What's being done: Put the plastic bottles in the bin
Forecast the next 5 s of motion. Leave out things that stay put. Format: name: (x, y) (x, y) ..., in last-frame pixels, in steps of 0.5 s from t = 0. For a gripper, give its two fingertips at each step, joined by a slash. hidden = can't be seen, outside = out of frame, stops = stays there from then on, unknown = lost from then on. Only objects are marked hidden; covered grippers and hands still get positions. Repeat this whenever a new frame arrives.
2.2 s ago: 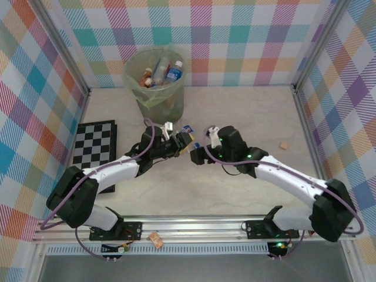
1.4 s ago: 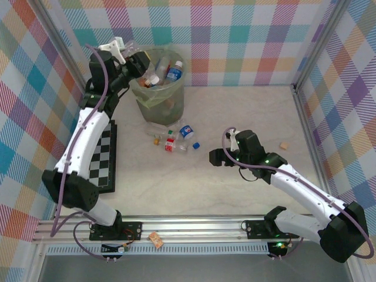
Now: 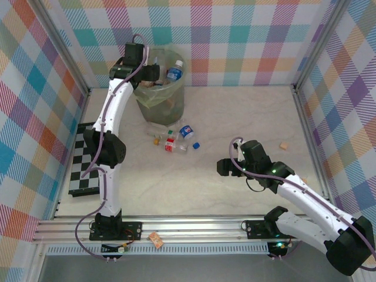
blue-label Pepsi bottle: (186, 132) (186, 132) (186, 132) (186, 132) (186, 132) (186, 132) (188, 131) (199, 128) (197, 131) (193, 137) (188, 142)
robot's left gripper: (138, 70)/(155, 72) (142, 64)/(157, 64) (148, 77)/(157, 77) (145, 70)/(160, 69) (128, 84)/(146, 82) (142, 146)/(152, 137) (144, 159)/(152, 149) (148, 156)/(155, 145) (166, 145)/(173, 133) (182, 145)/(189, 134) (186, 143)/(190, 136)
robot's right gripper: (219, 166)/(236, 164) (219, 166)/(235, 164) (219, 166)/(235, 165) (218, 167)/(235, 165) (207, 156)/(223, 155) (189, 142)/(203, 141) (182, 138)/(196, 137) (195, 139)/(204, 138) (197, 148)/(206, 146) (187, 153)/(194, 150) (185, 151)/(192, 148)

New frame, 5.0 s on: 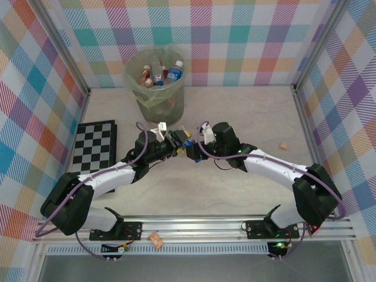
blue-label Pepsi bottle: (188, 142) (181, 134) (155, 89) (146, 60) (154, 56) (160, 55) (156, 62) (153, 70) (151, 74) stops
robot's left gripper: (186, 143)/(190, 136) (183, 140)/(187, 134) (150, 89)/(155, 85) (132, 52)/(140, 48) (145, 50)/(153, 48) (156, 53)/(164, 52) (154, 60)/(160, 58) (147, 71)/(161, 67) (132, 65)/(150, 60) (130, 75)/(148, 71) (127, 126)/(142, 117)
robot's right gripper: (185, 151)/(192, 148) (186, 152)/(198, 147) (203, 150)/(218, 145) (207, 159)/(222, 155) (211, 163)/(227, 160) (212, 165)/(228, 162) (212, 165)/(228, 162) (212, 165)/(228, 162) (211, 165)/(226, 162) (207, 164)/(222, 159) (186, 156)/(199, 144)

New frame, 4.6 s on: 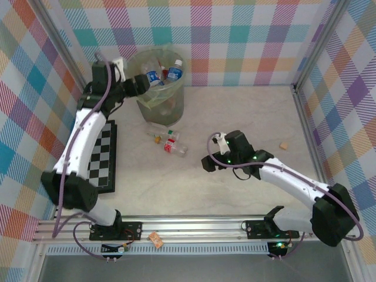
red-label bottle with yellow cap: (172, 146) (172, 146) (172, 146) (176, 147) (176, 145) (175, 143) (167, 128) (137, 84) (125, 61) (133, 62) (136, 65)
robot's left gripper: (129, 85)/(146, 81) (131, 138)/(144, 128) (142, 150)/(148, 137) (148, 148)/(152, 134) (162, 148)/(166, 133) (174, 143)/(176, 135) (171, 134)/(174, 126) (129, 76)/(136, 69) (116, 51)/(128, 45) (127, 57)/(139, 53) (132, 65)/(147, 61)
robot's right gripper: (203, 162)/(219, 155) (182, 155)/(194, 142) (172, 154)/(181, 142) (175, 156)/(181, 148) (177, 153)/(184, 147) (173, 151)/(179, 144) (173, 153)/(186, 141) (191, 156)/(206, 144) (199, 164)/(215, 153) (203, 169)/(218, 159) (202, 169)/(218, 159)

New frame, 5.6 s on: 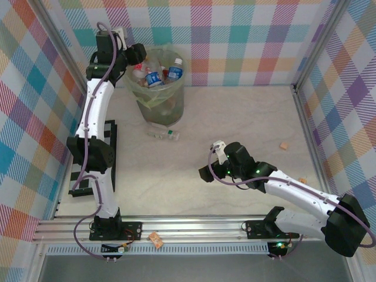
clear bottle with green label: (163, 133) (163, 133) (163, 133) (163, 133) (163, 133) (163, 133) (163, 132) (163, 132) (150, 122) (127, 93) (137, 66)
robot's left gripper: (130, 53)/(142, 50) (143, 63)/(150, 61) (141, 64)/(154, 61) (105, 80)/(125, 72) (127, 139)/(135, 124) (145, 144)/(149, 127) (156, 136)/(159, 121) (157, 133)/(158, 124) (143, 123)/(147, 114) (113, 93)/(122, 86) (127, 60)/(138, 56)
robot's right gripper: (201, 170)/(216, 160) (200, 170)/(215, 161) (201, 168)/(216, 159) (201, 166)/(217, 157) (200, 162)/(216, 153) (201, 162)/(218, 153) (204, 162)/(221, 154) (205, 162)/(222, 154) (205, 163)/(221, 155) (201, 163)/(217, 155) (200, 161)/(217, 154)

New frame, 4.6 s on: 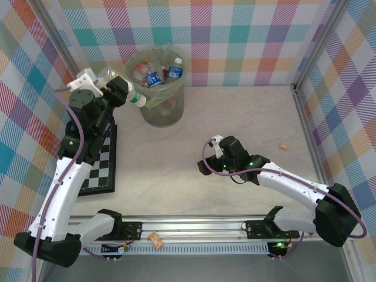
clear bottle with green label: (122, 86) (141, 61) (156, 59) (160, 63) (161, 67) stops
robot's left gripper: (111, 84)/(121, 78) (131, 55)/(143, 52) (148, 50)/(160, 49) (149, 55)/(166, 55) (148, 55)/(166, 54) (149, 58)/(166, 58) (115, 83)/(140, 82) (108, 137)/(131, 133) (107, 146)/(128, 140) (111, 145)/(132, 140) (114, 140)/(134, 136)
robot's right gripper: (201, 163)/(217, 155) (201, 162)/(218, 155) (205, 165)/(221, 158) (205, 165)/(222, 158) (205, 165)/(222, 158) (207, 166)/(223, 159) (213, 155)/(232, 147) (238, 146)/(259, 144) (243, 149)/(264, 148) (246, 144)/(266, 143) (247, 137)/(267, 137)

